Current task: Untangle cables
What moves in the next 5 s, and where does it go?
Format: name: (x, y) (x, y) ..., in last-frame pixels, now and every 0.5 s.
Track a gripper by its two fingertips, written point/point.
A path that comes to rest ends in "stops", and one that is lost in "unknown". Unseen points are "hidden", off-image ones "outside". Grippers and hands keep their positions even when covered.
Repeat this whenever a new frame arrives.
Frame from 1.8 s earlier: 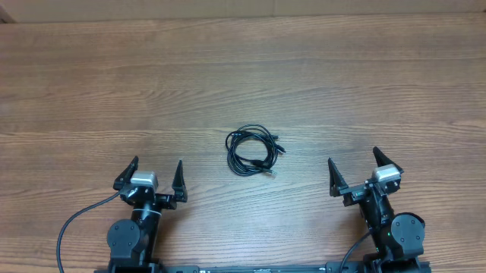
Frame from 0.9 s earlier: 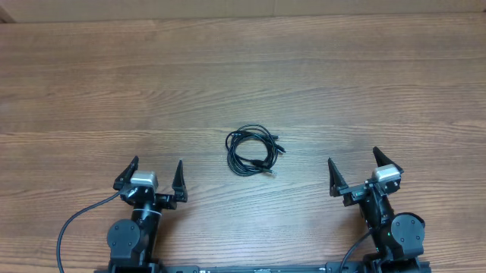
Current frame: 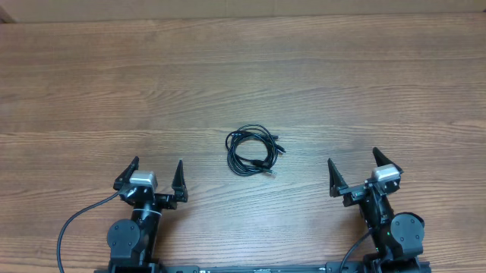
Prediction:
black cable with black plug: (253, 151) (253, 151) (253, 151) (253, 151) (253, 151) (253, 151) (253, 146) (256, 121) (277, 116) (291, 119) (289, 126)
black cable bundle with silver plugs: (253, 150) (253, 150) (253, 150) (253, 150) (253, 150) (253, 150) (253, 145) (255, 121) (276, 117) (290, 120) (287, 126)
robot's left gripper: (139, 158)/(180, 162) (137, 164)/(177, 165) (138, 153)/(178, 153) (147, 129)/(184, 127) (208, 132)/(235, 136) (233, 145)/(252, 149) (236, 147)/(239, 147) (244, 123)/(244, 123) (271, 110)/(271, 110) (288, 113)/(288, 113) (217, 103)/(217, 103)
robot's right gripper: (331, 160)/(371, 150) (339, 160)/(378, 156) (338, 153)/(378, 151) (326, 136)/(363, 134) (321, 134)/(358, 131) (321, 134)/(358, 131) (321, 133)/(358, 130) (318, 133)/(354, 129) (299, 125)/(329, 118) (300, 125)/(309, 125) (328, 130)/(339, 135)

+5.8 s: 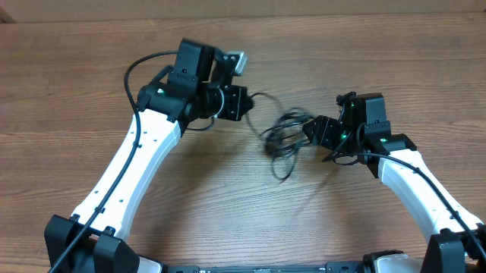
black cable with black plug: (285, 137) (264, 137) (264, 136) (271, 130) (279, 126) (289, 128) (277, 121) (282, 132) (291, 126) (308, 131) (312, 133)
black cable bundle with silver plugs: (282, 135) (257, 139) (258, 138) (263, 132) (269, 128) (268, 127) (247, 111) (261, 128) (267, 133) (284, 138) (289, 139)
robot's left gripper: (248, 104)/(249, 105) (223, 106)/(247, 107) (238, 128)/(250, 127) (249, 135)/(249, 135) (269, 121)/(269, 121) (259, 116)/(259, 116) (228, 93)/(229, 93) (261, 110)/(261, 110) (261, 110)/(261, 110) (205, 94)/(212, 93) (224, 106)/(241, 106)
robot's right gripper: (307, 129)/(323, 135) (307, 132)/(323, 137) (307, 132)/(323, 137) (306, 131)/(324, 137) (301, 118)/(320, 124) (329, 140)/(329, 140) (320, 129)/(333, 134) (284, 122)/(299, 123) (303, 131)/(303, 131) (327, 131)/(327, 131) (298, 132)/(302, 133)

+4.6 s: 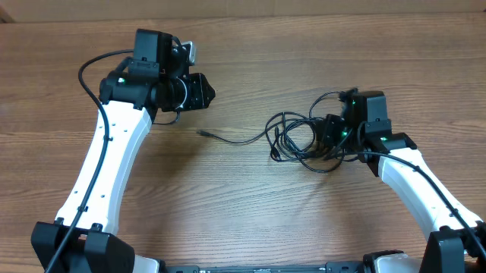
black cable bundle with silver plugs: (289, 139) (289, 139) (289, 139) (289, 139) (289, 139) (289, 139) (289, 139) (292, 139) (295, 135) (295, 131) (291, 123)
robot's left gripper: (204, 96)/(215, 94) (233, 111)/(250, 112) (269, 150)/(292, 143) (282, 153)/(290, 149) (269, 119)/(269, 119) (270, 94)/(270, 94) (276, 145)/(292, 137) (280, 165)/(296, 156) (274, 149)/(290, 141) (280, 145)/(282, 144) (270, 114)/(270, 114)
robot's right gripper: (314, 125)/(314, 125) (311, 139)/(318, 141) (348, 139)/(362, 146) (349, 140)/(365, 149) (338, 134)/(353, 142) (324, 131)/(338, 136) (333, 138)/(359, 147) (334, 138)/(361, 147) (334, 138)/(361, 148) (334, 139)/(360, 148) (322, 129)/(345, 138)

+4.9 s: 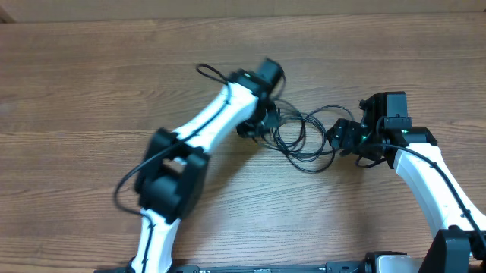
black cable with black plug: (311, 133) (304, 107) (300, 92) (294, 98) (296, 107) (298, 116) (304, 122) (327, 85) (337, 80) (345, 81) (347, 77)
black cable bundle with silver plugs: (290, 130) (295, 104) (293, 93) (283, 100) (275, 104) (266, 107) (233, 99) (216, 80) (266, 122) (296, 145) (299, 146)
robot's left gripper: (263, 132)/(263, 132) (292, 99)/(292, 99) (296, 100)/(296, 100) (287, 99)/(287, 99) (262, 86)/(263, 86) (211, 67)/(212, 67) (133, 56)/(134, 56) (119, 62)/(119, 62) (135, 87)/(152, 77) (208, 85)/(235, 80) (282, 111)/(309, 114)
robot's right gripper: (328, 135)/(354, 144) (310, 117)/(330, 122) (304, 98)/(325, 101) (287, 91)/(300, 86) (327, 105)/(327, 105) (320, 124)/(320, 124) (378, 142)/(378, 142) (416, 83)/(416, 83) (425, 7)/(425, 7) (380, 3)/(380, 3) outside

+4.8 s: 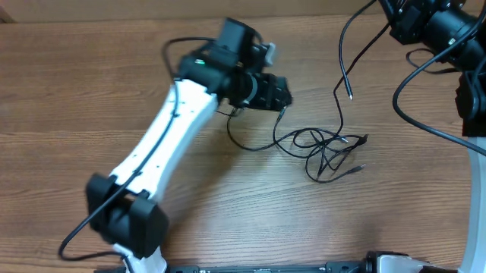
black cable with black plug: (346, 79) (348, 74) (349, 70) (346, 62) (363, 64) (368, 86) (365, 97) (365, 99) (370, 103) (345, 99) (340, 102)
black cable bundle with silver plugs: (299, 146) (299, 146) (300, 145) (295, 149) (252, 123) (228, 96) (209, 94) (207, 92) (224, 92) (251, 102) (272, 104)
robot's left gripper: (265, 100)/(292, 102) (299, 131)/(326, 135) (307, 143)/(329, 144) (311, 156)/(311, 156) (238, 125)/(238, 125) (201, 94)/(201, 94) (168, 103)/(169, 103) (153, 103)/(153, 103) (197, 87)/(197, 87) (240, 99)/(240, 99) (258, 102)/(258, 102)
robot's right gripper: outside outside outside outside outside outside outside outside outside (432, 62)/(459, 85) (355, 75)/(381, 92)

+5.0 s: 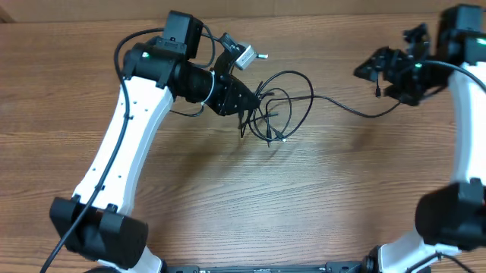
black cable with black plug: (340, 102) (333, 101) (323, 103) (321, 104) (322, 104) (322, 104) (322, 104) (323, 106) (334, 115) (373, 124) (411, 134)
black cable bundle with silver plugs: (272, 104) (270, 85) (263, 80) (234, 87) (216, 98) (217, 102) (219, 103) (221, 104) (224, 103) (238, 96) (253, 90)
robot's left gripper: (258, 102)/(258, 102) (256, 78)/(256, 78) (258, 63)/(258, 63) (219, 68)/(219, 68) (200, 79)/(200, 79) (217, 86)/(217, 86) (216, 88)/(216, 88) (216, 89)/(216, 89) (216, 89)/(216, 89) (216, 90)/(216, 90) (248, 61)/(248, 61)
robot's right gripper: (355, 75)/(381, 92) (307, 73)/(329, 95) (276, 74)/(297, 97) (297, 87)/(321, 104) (309, 80)/(336, 92) (310, 95)/(340, 80) (320, 110)/(343, 93) (330, 116)/(341, 112) (337, 125)/(337, 125) (413, 105)/(413, 105) (419, 97)/(436, 113)

